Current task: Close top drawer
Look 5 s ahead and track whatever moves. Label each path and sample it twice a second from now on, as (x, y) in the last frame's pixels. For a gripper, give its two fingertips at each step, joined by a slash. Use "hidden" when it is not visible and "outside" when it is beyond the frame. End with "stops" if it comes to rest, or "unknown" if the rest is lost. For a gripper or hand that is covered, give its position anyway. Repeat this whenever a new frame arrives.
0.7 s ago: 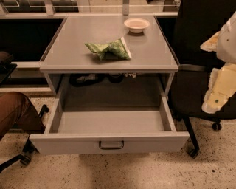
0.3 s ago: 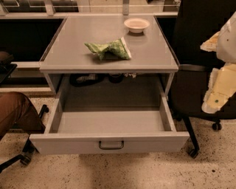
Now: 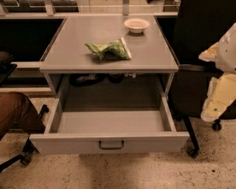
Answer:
gray drawer with black handle: (111, 114) (111, 114) (111, 114) (111, 114) (111, 114) (111, 114) (111, 114) (111, 114) (111, 110) (111, 107) (111, 105)
white robot gripper with cream fingers: (199, 57)/(206, 119) (192, 84)/(203, 142) (188, 98)/(201, 154) (183, 107)/(198, 161) (176, 121)/(193, 172) (170, 132)/(188, 180) (166, 136)/(183, 183) (158, 143)/(174, 184) (147, 144)/(161, 181) (140, 139)/(150, 179) (136, 135)/(145, 178)

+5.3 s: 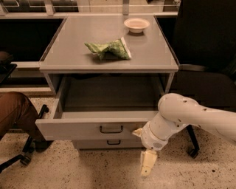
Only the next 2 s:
gray drawer with black handle: (111, 104) (111, 102) (111, 97) (111, 94) (111, 93)
white robot gripper with cream fingers: (132, 133)/(143, 176) (132, 130)/(142, 173) (131, 123)/(139, 165) (131, 116)/(138, 158) (131, 112)/(136, 152)

